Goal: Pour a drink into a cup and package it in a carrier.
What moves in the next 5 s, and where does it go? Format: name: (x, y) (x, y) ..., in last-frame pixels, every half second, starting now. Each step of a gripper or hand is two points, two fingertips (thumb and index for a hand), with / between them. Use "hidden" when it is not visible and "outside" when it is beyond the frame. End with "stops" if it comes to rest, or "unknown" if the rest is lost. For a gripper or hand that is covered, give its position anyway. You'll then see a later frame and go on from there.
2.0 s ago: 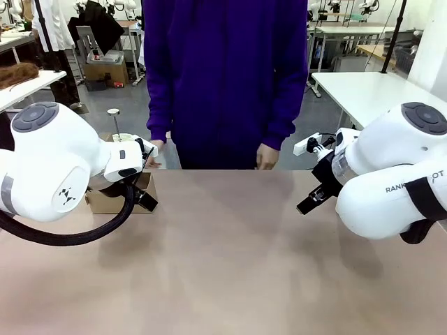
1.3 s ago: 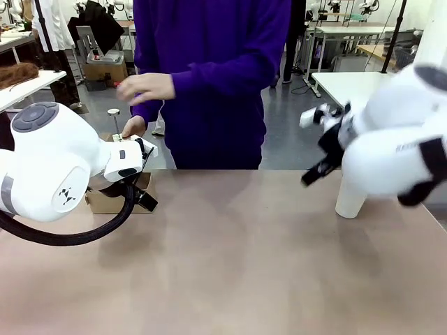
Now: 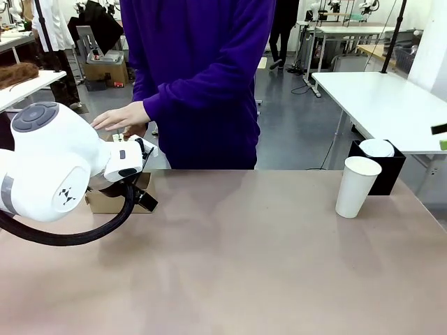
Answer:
glass French press: (130, 157) (130, 157) (130, 157) (130, 157) (140, 157) (155, 135) (161, 110) (156, 98) (154, 90) (160, 91) (172, 91)
tall white paper cup: (356, 187) (356, 187) (356, 187) (356, 187) (356, 187) (356, 187) (356, 187) (356, 187) (356, 187) (354, 185) (318, 169)
hand on the left: (124, 135)/(131, 142) (126, 136)/(131, 143) (126, 137)/(131, 144) (126, 137)/(132, 144) (139, 136)/(145, 143) (156, 113)/(161, 121) (162, 86)/(166, 95) (158, 73)/(163, 83) (157, 64)/(162, 73) (165, 64)/(169, 73) (174, 64)/(177, 73)
hand on the right: (105, 129)/(93, 128) (113, 136)/(98, 134) (115, 140)/(101, 136) (118, 141)/(106, 136) (129, 138)/(113, 134) (149, 113)/(132, 109) (161, 84)/(145, 78) (158, 68)/(142, 63) (157, 56)/(141, 51) (166, 58)/(148, 54) (183, 58)/(164, 53)
robot's right gripper: (431, 133)/(439, 145) (417, 147)/(425, 159) (416, 150)/(424, 163) (404, 168)/(410, 184) (390, 179)/(395, 194) (373, 180)/(375, 193) (364, 179)/(365, 193) (352, 178)/(352, 192) (345, 178)/(345, 191) (345, 178)/(345, 190) (314, 159)/(308, 168)

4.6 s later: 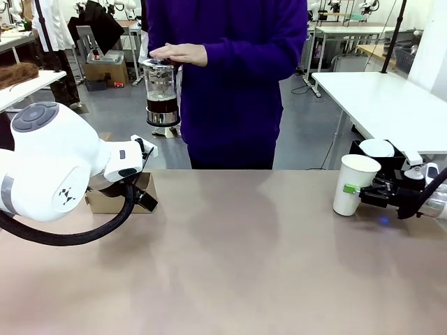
glass French press: (161, 91) (174, 91) (195, 97) (216, 103) (231, 112) (235, 119) (235, 120) (237, 121) (239, 120) (239, 121) (238, 125)
tall white paper cup: (354, 185) (308, 166) (275, 160) (264, 160) stops
hand on the left: (166, 64)/(170, 73) (175, 64)/(178, 73) (190, 68)/(187, 80) (207, 75)/(204, 88) (224, 86)/(221, 96) (239, 96)/(233, 103) (247, 100)/(240, 105) (251, 100)/(245, 105) (255, 100)/(250, 105) (253, 99)/(248, 106) (244, 101)/(238, 109)
hand on the right: (168, 58)/(149, 54) (186, 58)/(167, 53) (202, 54)/(194, 60) (219, 55)/(220, 67) (236, 66)/(244, 81) (246, 84)/(258, 98) (248, 93)/(263, 108) (251, 95)/(267, 112) (254, 96)/(270, 114) (253, 95)/(268, 113) (245, 93)/(260, 109)
robot's right gripper: (344, 176)/(343, 187) (303, 156)/(296, 165) (265, 151)/(256, 160) (259, 152)/(251, 160) stops

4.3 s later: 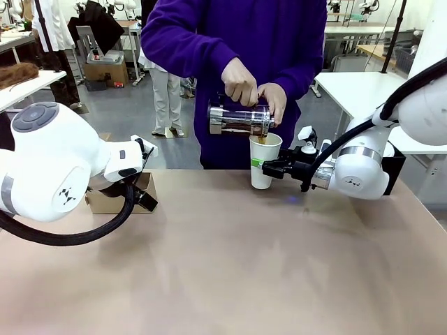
glass French press: (240, 119) (238, 123) (236, 128) (216, 127) (158, 145) (131, 155) stops
white plastic cup lid: (376, 148) (376, 148) (376, 148) (376, 148) (376, 148) (376, 148) (376, 148) (376, 148) (378, 147) (383, 140) (309, 139)
hand on the left: (256, 98)/(252, 105) (247, 100)/(242, 108) (239, 102)/(232, 111) (208, 100)/(203, 114) (158, 120)/(159, 130) (149, 144)/(150, 150) (170, 167)/(164, 172) (197, 168)/(191, 174) (220, 166)/(216, 171) (233, 156)/(235, 163) (242, 151)/(244, 173)
hand on the right: (256, 96)/(271, 114) (248, 94)/(263, 110) (240, 92)/(255, 106) (218, 92)/(213, 94) (162, 117)/(148, 116) (181, 131)/(172, 133) (254, 133)/(258, 141) (303, 143)/(311, 149) (364, 134)/(381, 144) (370, 133)/(388, 143) (301, 129)/(313, 141)

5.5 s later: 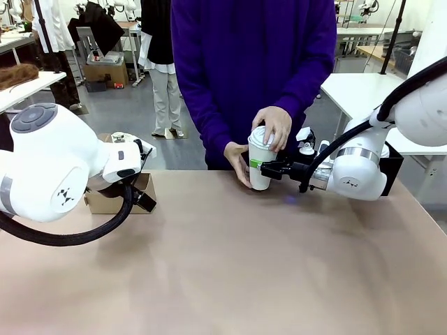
glass French press: (130, 156) (130, 156) (130, 156) (130, 156) (130, 156) (130, 156) (130, 156) (130, 156) (130, 156) (149, 144) (195, 142)
tall white paper cup: (263, 161) (262, 161) (262, 161) (263, 161) (263, 161) (263, 161) (263, 161) (263, 161) (262, 146) (262, 109) (275, 87)
white plastic cup lid: (264, 137) (265, 140) (266, 140) (267, 140) (267, 140) (267, 140) (267, 140) (267, 140) (266, 124) (265, 80) (278, 51)
hand on the left: (249, 147)/(250, 179) (250, 146)/(252, 178) (251, 145)/(252, 177) (251, 147)/(252, 177) (250, 148)/(252, 177) (219, 156)/(219, 174) (171, 162)/(168, 166) (127, 136)/(133, 145) (121, 130)/(129, 139) (148, 117)/(154, 127) (188, 113)/(187, 127)
hand on the right: (253, 129)/(265, 144) (248, 135)/(251, 144) (247, 137)/(251, 145) (248, 136)/(261, 148) (248, 135)/(265, 147) (265, 140)/(277, 149) (285, 148)/(290, 153) (283, 150)/(286, 157) (278, 162)/(282, 167) (283, 165)/(284, 168) (279, 158)/(277, 161)
robot's right gripper: (259, 153)/(251, 161) (259, 153)/(251, 161) (259, 154)/(251, 162) (261, 154)/(253, 162) (261, 154)/(253, 162) (260, 154)/(252, 162) (260, 154)/(252, 162) (260, 154)/(252, 162) (260, 146)/(251, 155) (256, 101)/(246, 110) (268, 77)/(258, 85)

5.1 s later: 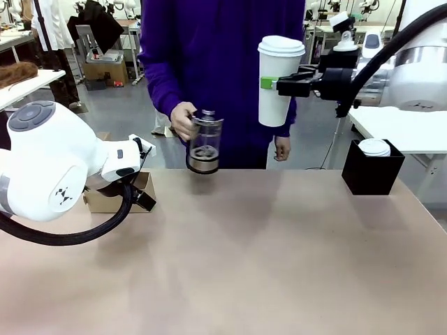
glass French press: (205, 142) (270, 131) (305, 115) hidden hidden hidden hidden hidden hidden hidden hidden
hand on the left: (196, 112)/(194, 128) (259, 113)/(259, 122) (294, 98)/(296, 105) outside outside outside outside outside outside outside outside
hand on the right: (277, 156)/(275, 159) (258, 133)/(256, 137) outside outside outside outside outside outside outside outside outside
robot's left gripper: (153, 208)/(130, 193) (153, 208)/(130, 193) (153, 208)/(130, 193) (152, 208)/(129, 193) (140, 182)/(110, 169) (117, 138)/(81, 132) (126, 137)/(92, 135) (128, 140)/(94, 139) (126, 143)/(96, 143) (122, 144)/(103, 145) (114, 147)/(110, 147)

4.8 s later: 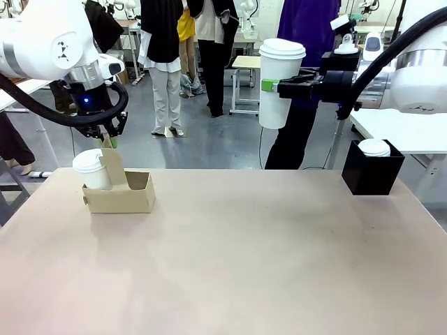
brown cardboard cup carrier: (118, 184) (119, 184) (119, 184) (124, 175) (172, 194) (215, 211) (230, 225) (228, 232) stops
white paper cup with lid: (96, 177) (97, 177) (98, 178) (100, 169) (147, 186) (191, 202) (207, 215) (205, 223) stops
hand on the left: outside outside (249, 103)/(245, 106) (226, 102)/(222, 103) outside outside outside outside (189, 124)/(186, 126) (197, 125)/(194, 128) (205, 126)/(202, 129)
hand on the right: outside outside (309, 105)/(309, 108) (293, 106)/(292, 110) outside outside outside outside outside outside (292, 141)/(291, 145)
robot's left gripper: (113, 146)/(111, 146) (111, 147)/(110, 147) (112, 147)/(111, 147) (115, 134)/(114, 134) (167, 143)/(166, 143) (217, 166)/(216, 166) (233, 181)/(232, 181) (232, 191)/(231, 191) (233, 190)/(233, 190) (250, 183)/(216, 183) (237, 154)/(203, 153)
robot's right gripper: (272, 77)/(262, 85) (272, 77)/(262, 85) (272, 77)/(262, 85) (272, 77)/(262, 85) (272, 78)/(262, 85) (272, 78)/(262, 85) (272, 78)/(262, 85) (272, 78)/(262, 85) (272, 78)/(262, 85) (272, 78)/(262, 85) (273, 90)/(265, 97)

